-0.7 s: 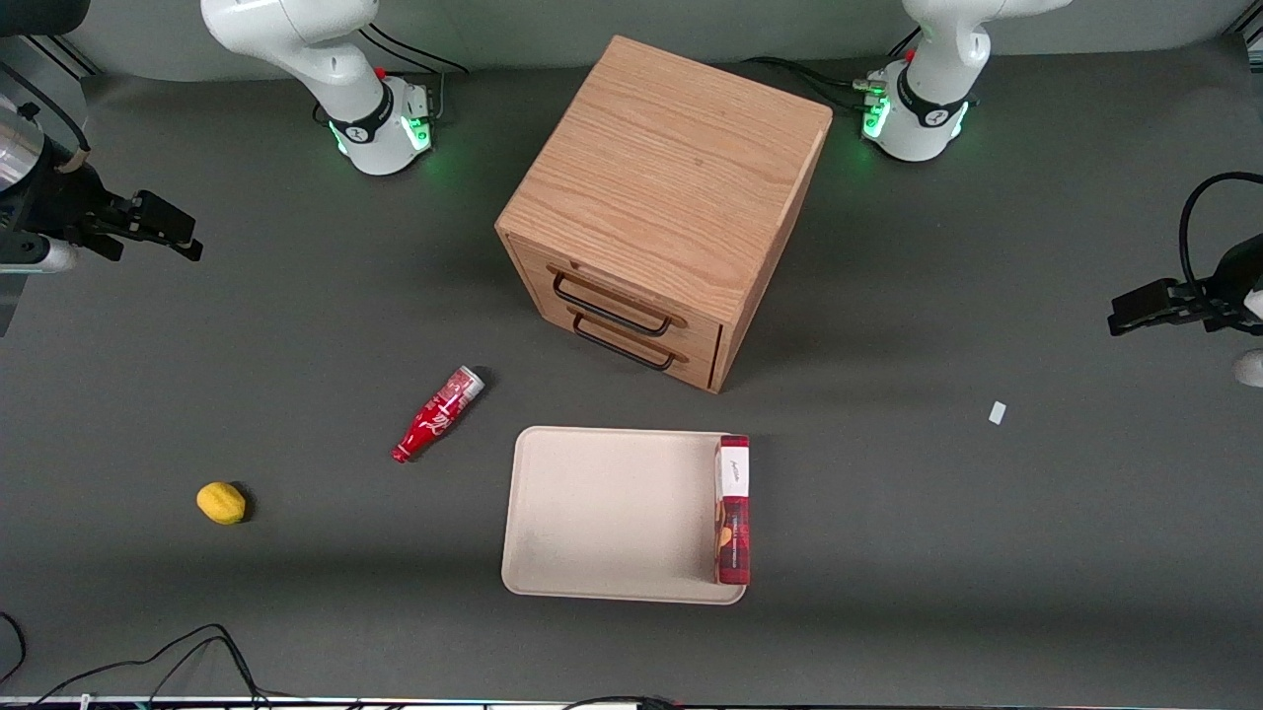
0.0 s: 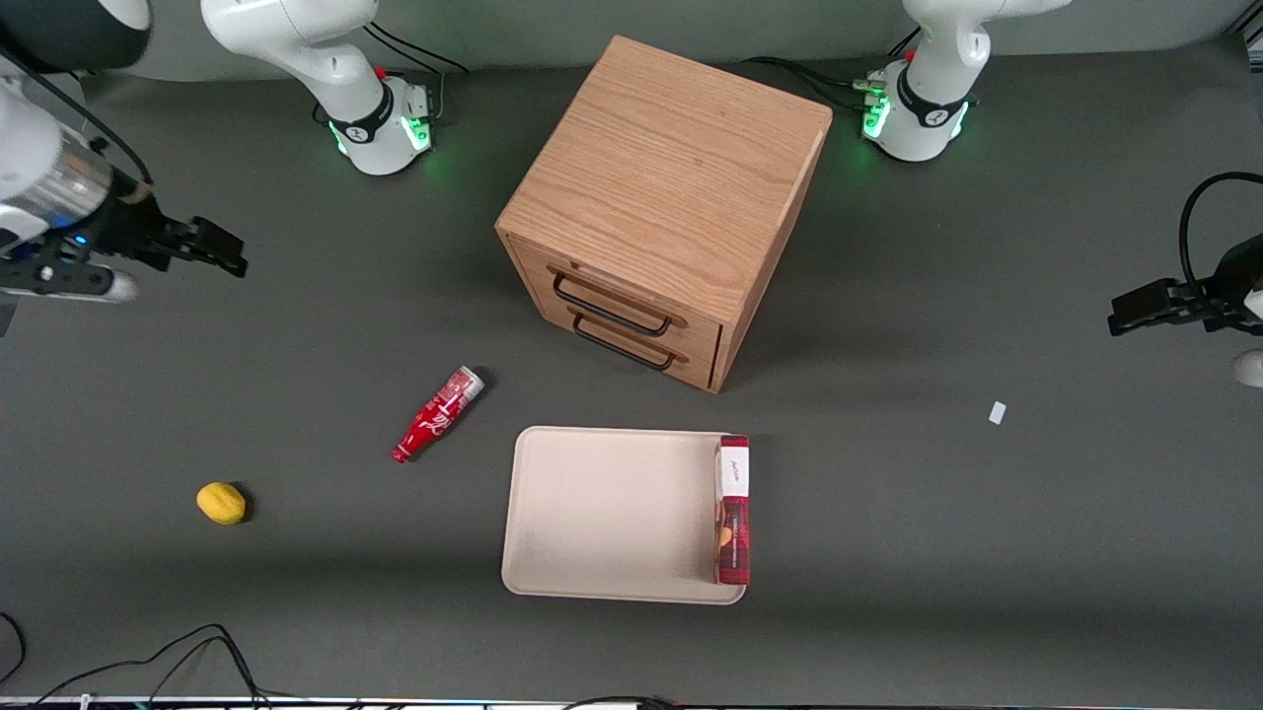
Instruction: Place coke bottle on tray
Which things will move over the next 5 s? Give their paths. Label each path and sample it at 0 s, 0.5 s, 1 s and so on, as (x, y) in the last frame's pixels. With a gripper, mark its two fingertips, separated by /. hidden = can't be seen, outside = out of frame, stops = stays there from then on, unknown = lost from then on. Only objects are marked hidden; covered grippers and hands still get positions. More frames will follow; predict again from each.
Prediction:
red coke bottle: (440, 412) (440, 412) (440, 412) (440, 412) (440, 412) (439, 413) (434, 416) (426, 421) (407, 440) (423, 466) (481, 495)
gripper: (173, 266)/(242, 271) (274, 324)/(332, 347) (360, 373)/(406, 403) (401, 396)/(440, 425) (417, 402)/(454, 430) (428, 410)/(451, 427) (428, 411)/(450, 427) (418, 417)/(443, 434) (389, 435)/(419, 452) (411, 464)/(446, 476) (467, 511)/(504, 511)

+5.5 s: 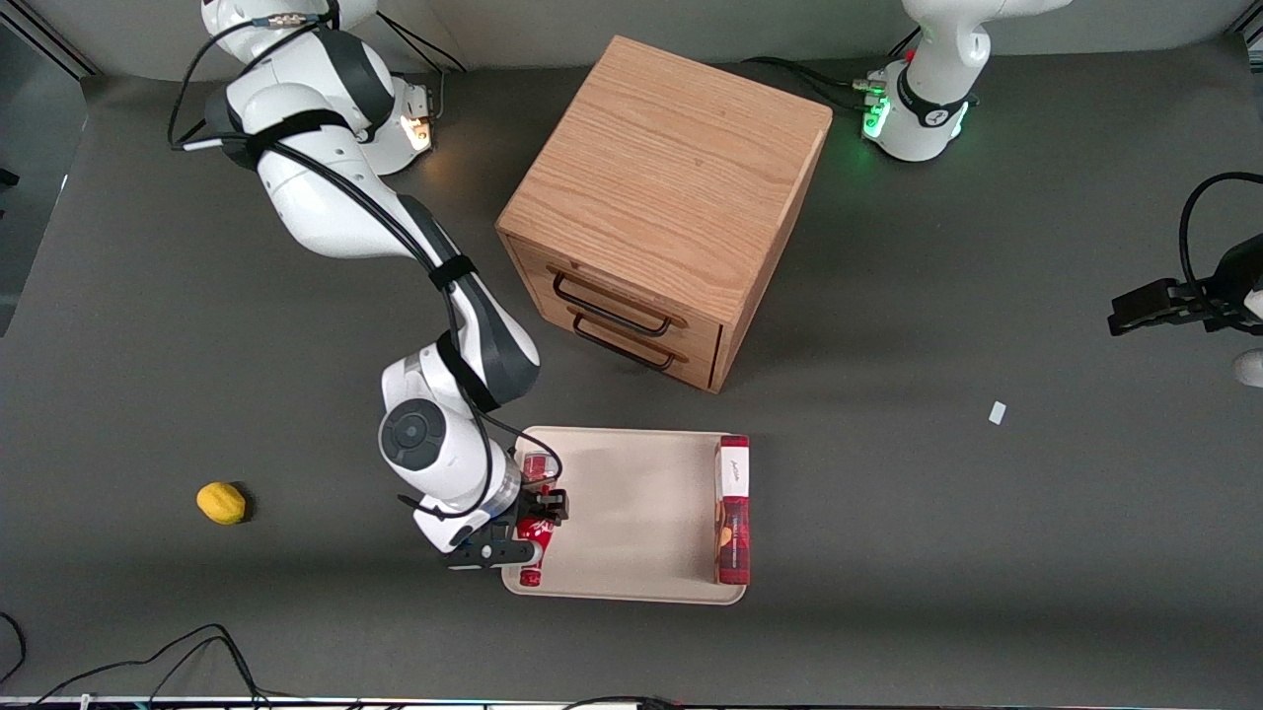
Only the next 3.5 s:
gripper: (526, 523)/(559, 520) (536, 522)/(568, 520) (537, 525)/(568, 523) (524, 530)/(576, 526) (524, 531)/(576, 527) (510, 538)/(566, 534) (395, 490)/(461, 482) (269, 380)/(341, 375)

